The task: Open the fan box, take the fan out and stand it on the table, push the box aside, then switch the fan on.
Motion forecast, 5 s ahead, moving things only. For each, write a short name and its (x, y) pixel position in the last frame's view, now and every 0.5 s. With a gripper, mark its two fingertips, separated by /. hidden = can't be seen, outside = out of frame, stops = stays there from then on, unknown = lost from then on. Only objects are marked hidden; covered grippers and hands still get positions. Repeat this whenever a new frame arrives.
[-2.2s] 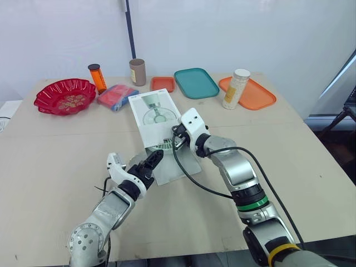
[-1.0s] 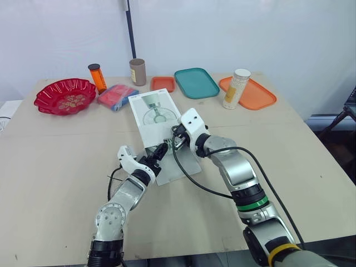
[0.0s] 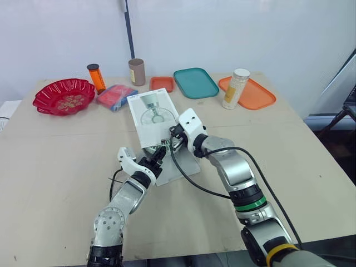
white cardboard fan box: (159, 132) (156, 133) (153, 135) (151, 135) stops
mint green desk fan: (157, 130) (154, 133) (152, 136) (150, 140) (148, 145) (146, 150) (144, 160) (140, 165) (137, 168) (133, 175) (128, 186)
left gripper: (165, 146)/(164, 151) (160, 153)/(158, 158) (155, 160)/(154, 164) (152, 164)/(150, 168) (147, 171)/(146, 174) (142, 176)/(141, 180) (137, 189)/(136, 192) (130, 195)/(130, 199) (127, 200)/(127, 203) (124, 209)/(124, 212) (118, 226)/(118, 230)
right gripper: (172, 129)/(169, 137) (168, 131)/(165, 138) (164, 132)/(162, 140) (164, 132)/(161, 140) (164, 132)/(161, 140) (163, 132)/(161, 140) (165, 132)/(162, 140) (165, 132)/(164, 140) (167, 132)/(166, 140) stops

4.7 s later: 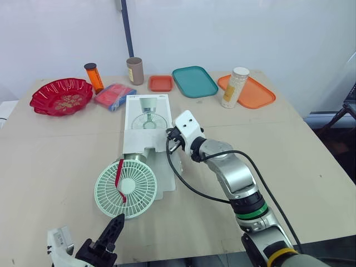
mint green desk fan: (131, 179) (125, 190) (124, 190) (123, 190) (124, 191) (122, 190) (120, 189) (118, 188) (117, 186) (116, 184) (121, 183)
left gripper: (123, 214)/(123, 217) (115, 235)/(115, 238) (87, 220)/(86, 224) (59, 205)/(58, 210) (54, 194)/(73, 206) (52, 180)/(67, 206) (62, 180)/(72, 211) (72, 178)/(77, 207) (82, 173)/(82, 200) (92, 168)/(87, 194) (97, 167)/(92, 191)
right gripper: (168, 132)/(166, 140) (171, 131)/(169, 139) (169, 131)/(168, 139) (168, 131)/(167, 139) (168, 131)/(168, 139) (165, 132)/(168, 138) (167, 129)/(171, 134) (174, 140)/(179, 154) (182, 155)/(189, 179) (190, 170)/(198, 205) (189, 166)/(194, 201)

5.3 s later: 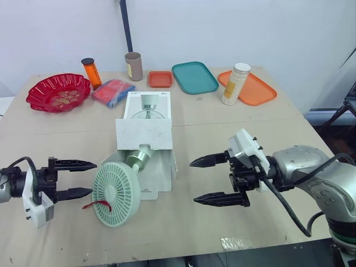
mint green desk fan: (122, 182) (124, 182) (126, 181) (130, 181) (134, 181) (139, 182) (144, 183) (149, 185) (150, 184) (155, 180) (156, 178)
left gripper: (97, 166)/(93, 190) (88, 160)/(83, 184) (102, 163)/(97, 186) (112, 166)/(106, 188) (117, 168)/(110, 189) (122, 170)/(115, 190) (128, 171)/(120, 190) (134, 173)/(125, 190) (137, 175)/(128, 190) (141, 176)/(132, 186) (142, 174)/(133, 185)
right gripper: (189, 165)/(193, 200) (188, 166)/(191, 202) (188, 164)/(190, 199) (187, 162)/(189, 198) (187, 161)/(189, 197) (187, 160)/(188, 195) (187, 158)/(188, 193) (187, 156)/(188, 191) (186, 157)/(186, 191) stops

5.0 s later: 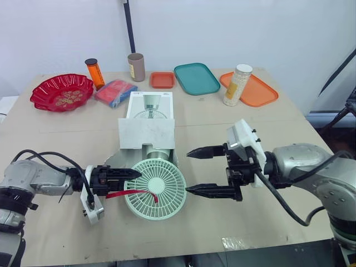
white cardboard fan box: (148, 137) (148, 137) (147, 137) (143, 136) (139, 133) (138, 132) stops
mint green desk fan: (156, 178) (152, 174) (152, 173) (148, 168) (142, 156) (135, 151) (114, 139) (78, 130) (38, 147) (19, 161) (11, 156)
left gripper: (142, 174)/(133, 185) (138, 169)/(130, 180) (136, 166)/(128, 179) (130, 158)/(124, 178) (120, 142)/(120, 167) (109, 139)/(116, 164) (75, 136)/(102, 153) (36, 136)/(69, 147) (0, 154)/(23, 164) (0, 165)/(1, 175) outside
right gripper: (186, 155)/(185, 189) (186, 148)/(184, 180) (192, 132)/(189, 162) (201, 124)/(196, 152) (205, 118)/(198, 145) (204, 120)/(197, 147) (201, 124)/(197, 150) (192, 126)/(190, 153) (175, 124)/(175, 153) (166, 127)/(168, 157) (161, 126)/(160, 157)

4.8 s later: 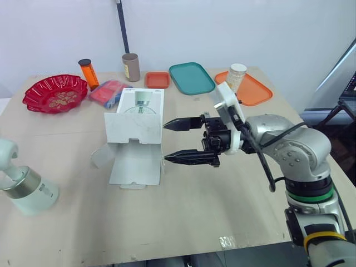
mint green desk fan: (7, 164) (17, 145) (24, 136) (30, 132) (32, 133) (34, 134) (35, 134) (36, 135) (34, 137) (31, 140) (30, 140)
left gripper: outside outside outside (0, 133)/(18, 139) (0, 138)/(23, 142) (0, 142)/(26, 143) (0, 142)/(30, 143) (0, 143)/(31, 143) (5, 149)/(40, 149) (10, 159)/(50, 159) (3, 167)/(39, 168)
right gripper: (162, 126)/(163, 157) (159, 124)/(156, 156) (159, 123)/(155, 154) (160, 125)/(155, 155) (162, 127)/(156, 157) stops

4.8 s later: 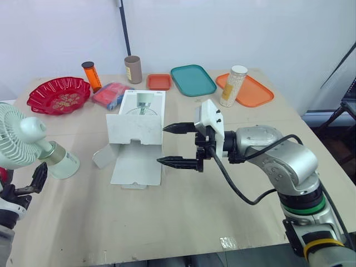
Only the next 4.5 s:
white cardboard fan box: (137, 134) (136, 134) (135, 134) (135, 134) (133, 135) (133, 135) (134, 134) (135, 139) (139, 140) (154, 139)
mint green desk fan: (31, 140) (29, 141) (28, 142) (27, 143) (24, 145) (24, 145) (24, 145) (24, 145) (25, 144) (28, 142)
left gripper: (7, 162)/(45, 162) (4, 177)/(38, 178) (26, 199)/(56, 201) (81, 186)/(98, 214) (95, 166)/(109, 196) (102, 164)/(116, 192) (106, 163)/(122, 189) (109, 160)/(124, 186) (106, 155)/(122, 179) (102, 146)/(120, 168)
right gripper: (162, 130)/(156, 160) (162, 128)/(155, 159) (158, 120)/(151, 151) (169, 142)/(159, 169) (170, 140)/(152, 158) (166, 135)/(150, 149) (161, 134)/(152, 144) (157, 133)/(154, 140) (162, 133)/(161, 140) (179, 134)/(177, 141)

